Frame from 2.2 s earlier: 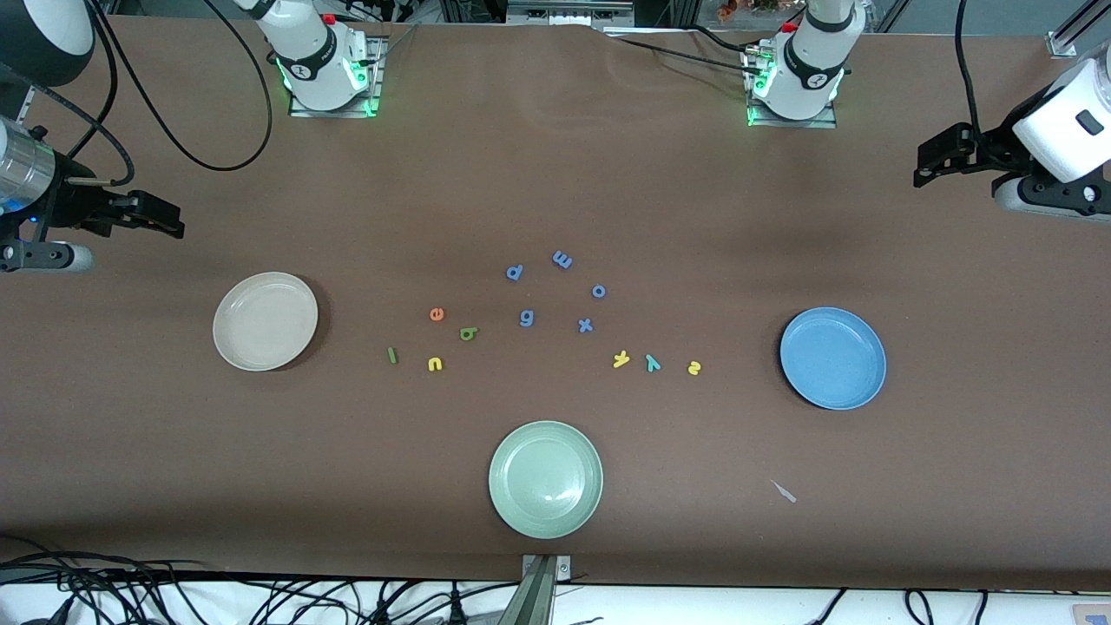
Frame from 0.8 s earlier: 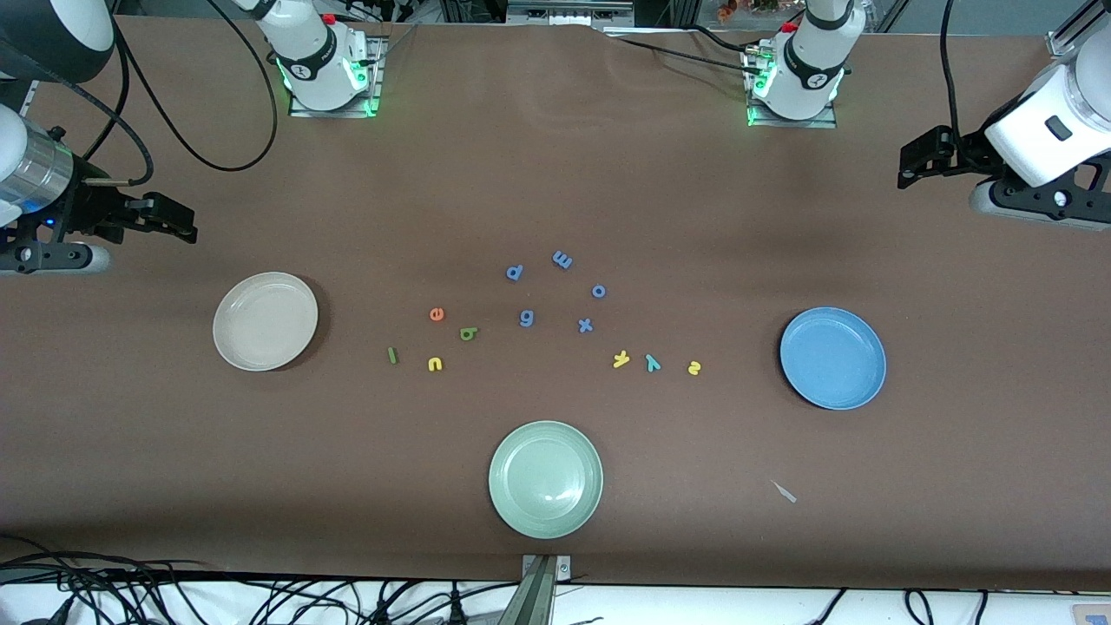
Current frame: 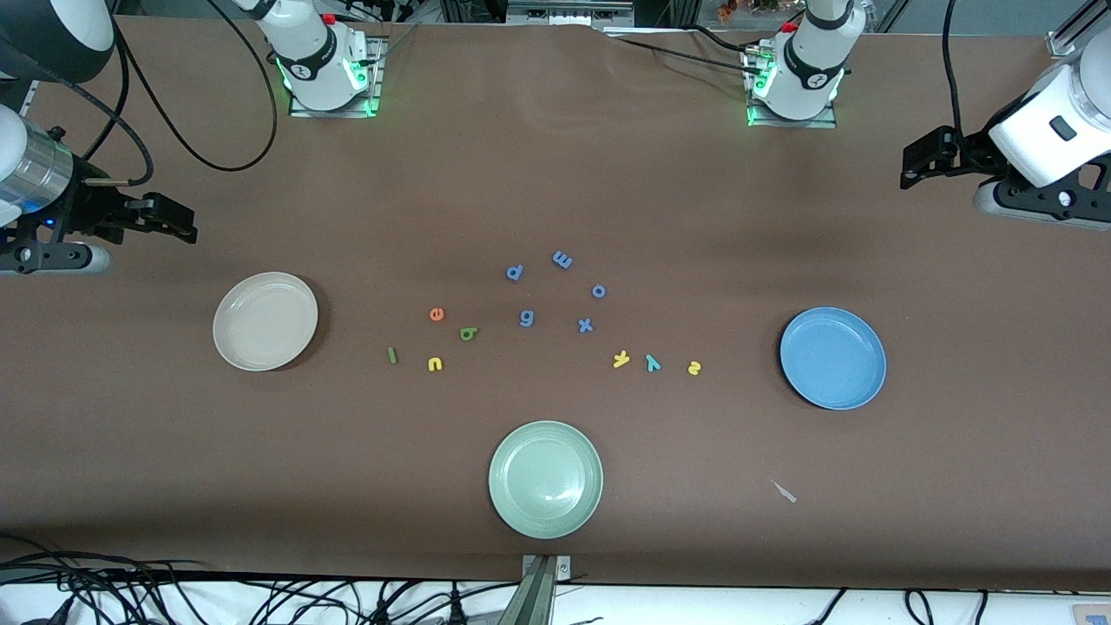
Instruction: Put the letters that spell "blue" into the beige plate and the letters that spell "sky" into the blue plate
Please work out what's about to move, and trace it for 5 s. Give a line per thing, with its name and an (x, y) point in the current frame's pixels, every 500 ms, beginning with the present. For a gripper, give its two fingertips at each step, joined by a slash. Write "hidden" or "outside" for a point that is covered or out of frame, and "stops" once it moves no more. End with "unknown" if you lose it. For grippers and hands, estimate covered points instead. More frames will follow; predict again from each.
robot's left gripper: (905, 181)/(977, 192) (905, 181)/(977, 192) (905, 181)/(977, 192) (904, 181)/(975, 192) (862, 210)/(930, 224) (767, 270)/(821, 286) (708, 312)/(754, 327) (679, 344)/(721, 357) (673, 353)/(711, 365) (677, 364)/(709, 374) (681, 367)/(693, 372)
robot's right gripper: (125, 238)/(191, 238) (125, 238)/(191, 238) (125, 238)/(191, 238) (125, 238)/(191, 238) (125, 238)/(191, 238) (125, 238)/(191, 238) (172, 273)/(234, 270) (302, 340)/(354, 329) (364, 355)/(409, 345) (368, 357)/(411, 347) (384, 354)/(394, 352)

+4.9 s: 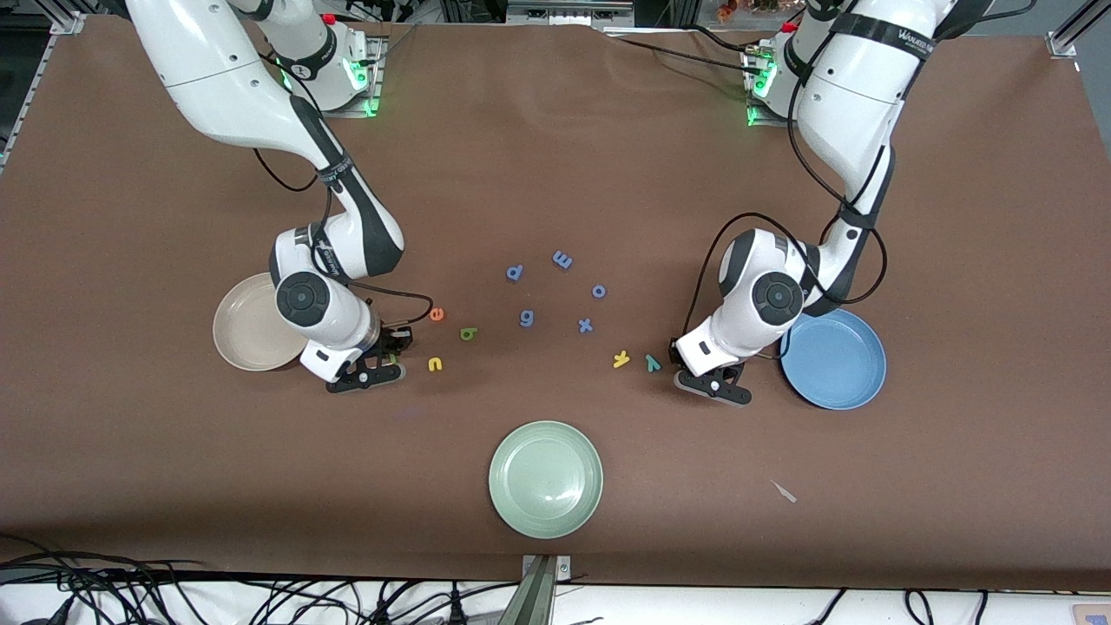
green letter l: (392, 354) hidden hidden hidden hidden hidden (283, 319) stops
yellow letter u: (434, 365) (434, 365) (434, 365) (434, 365) (434, 365) (434, 365) (434, 365) (434, 365) (436, 365) (436, 366) (393, 361)
robot's left gripper: (680, 367)/(693, 371) (702, 369)/(714, 373) (786, 349)/(798, 355) (799, 345)/(817, 354) (740, 348)/(767, 363) (627, 345)/(655, 357) (639, 359)/(667, 370) (639, 361)/(660, 369) (640, 362)/(652, 367) (675, 370)/(688, 375) (800, 355)/(812, 363)
robot's right gripper: (382, 354)/(397, 351) (369, 356)/(373, 355) (278, 330)/(283, 329) (258, 315)/(276, 312) (292, 330)/(341, 327) (375, 343)/(423, 344) (407, 356)/(452, 356) (412, 360)/(458, 357) (419, 362)/(453, 359) (431, 365)/(443, 364) (394, 366)/(407, 364)

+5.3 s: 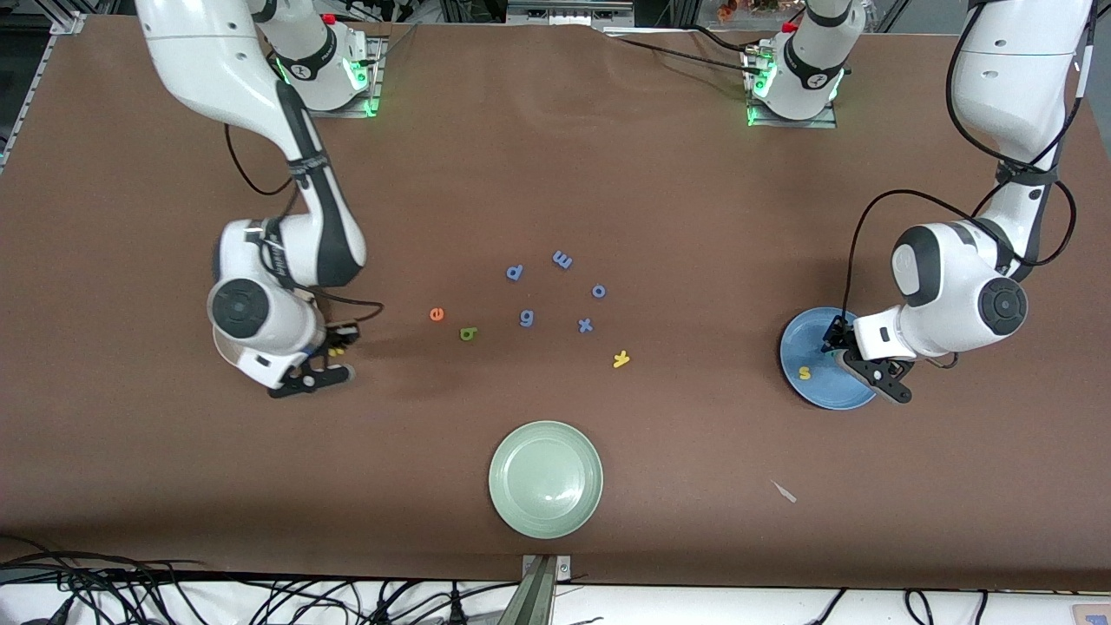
yellow letter u: (335, 351) (318, 336) (300, 322) (297, 319) (297, 319) (297, 319) (297, 319) (297, 319) hidden (297, 319) (297, 319)
orange letter e: (436, 314) (436, 314) (436, 314) (436, 314) (436, 314) (436, 314) (436, 314) (436, 314) hidden (290, 319) hidden
yellow letter k: (620, 359) (620, 359) (620, 359) hidden hidden hidden hidden hidden hidden (811, 339) (811, 339)
robot's left gripper: (824, 348)/(840, 359) (779, 341)/(811, 366) (660, 326)/(694, 345) (609, 339)/(641, 360) (606, 342)/(636, 364) (612, 349)/(632, 364) (626, 362)/(636, 369) (749, 356)/(761, 361) (797, 323)/(813, 329) (805, 316)/(848, 333) (836, 287)/(888, 306)
robot's right gripper: (330, 349)/(343, 346) (268, 313)/(280, 309) (272, 315)/(312, 309) (360, 311)/(406, 312) (402, 310)/(446, 315) (409, 313)/(451, 319) (419, 316)/(447, 320) (428, 319)/(441, 321) (359, 322)/(373, 321) (281, 319)/(295, 316) (264, 323)/(298, 318)

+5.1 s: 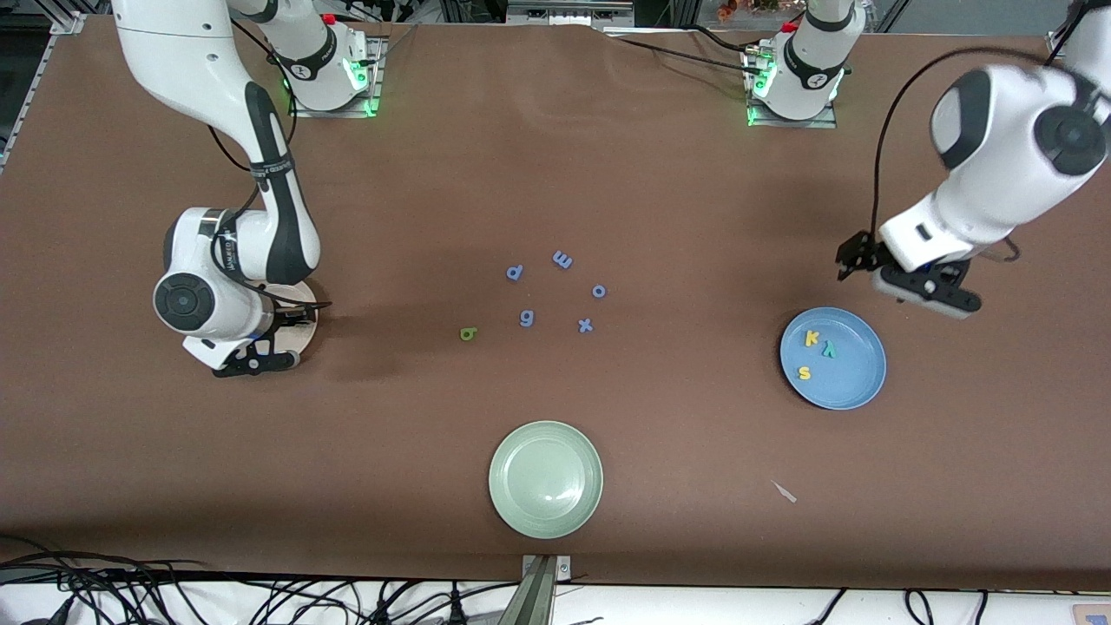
green letter b: (469, 333) (469, 333) hidden hidden hidden hidden hidden hidden hidden hidden (273, 339)
robot's left gripper: (843, 274)/(897, 294) (901, 188)/(971, 202) (918, 173)/(991, 178) (926, 177)/(996, 181) (927, 190)/(998, 194) (927, 191)/(997, 195) (922, 191)/(991, 195) stops
robot's right gripper: (266, 325)/(305, 320) (343, 322)/(391, 324) (419, 324)/(465, 330) (441, 329)/(486, 334) (447, 332)/(489, 336) (456, 333)/(481, 335) (460, 333)/(477, 335) (452, 334)/(468, 335) (356, 335)/(374, 334) (277, 329)/(295, 329) (248, 327)/(285, 325)

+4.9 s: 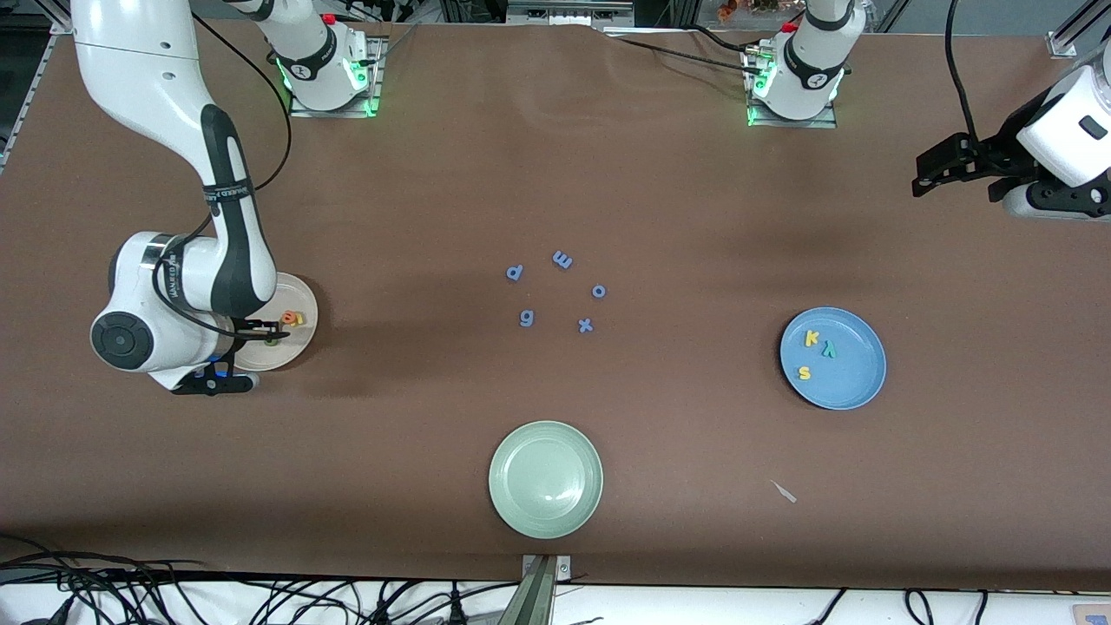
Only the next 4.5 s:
robot's right gripper: (247, 329)/(275, 328) (258, 321)/(309, 317) (264, 304)/(320, 299) (252, 293)/(311, 285) (186, 251)/(249, 244) (113, 218)/(179, 216) stops

